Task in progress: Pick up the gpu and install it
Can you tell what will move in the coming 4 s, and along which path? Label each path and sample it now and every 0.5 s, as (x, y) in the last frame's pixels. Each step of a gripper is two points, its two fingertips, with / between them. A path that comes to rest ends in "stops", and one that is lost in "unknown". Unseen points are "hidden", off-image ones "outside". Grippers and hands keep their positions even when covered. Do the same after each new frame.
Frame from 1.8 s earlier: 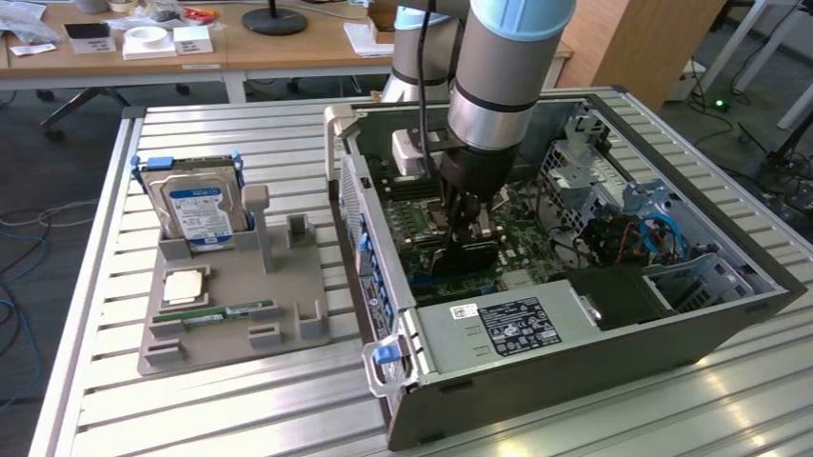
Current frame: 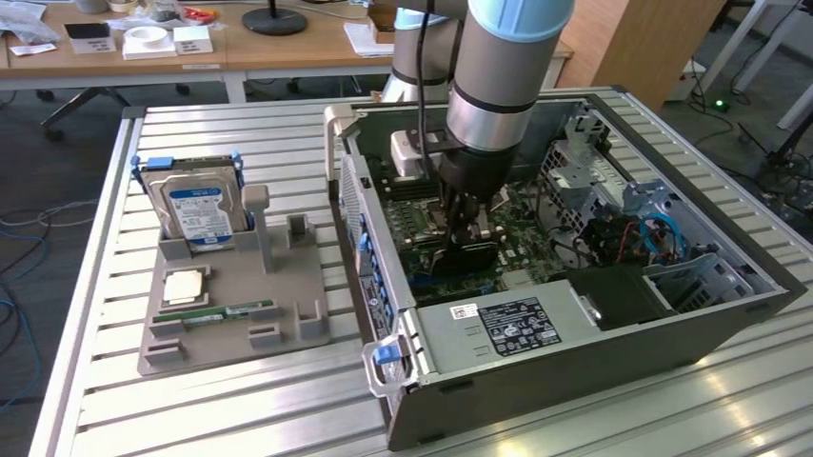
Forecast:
gripper: (449, 245)/(449, 245) (448, 245)/(449, 245) (448, 245)/(449, 245) (449, 244)/(449, 245) (450, 241)/(450, 241) (451, 235)/(452, 236) (454, 228)/(454, 228) (456, 220)/(456, 220) (459, 211)/(459, 211)

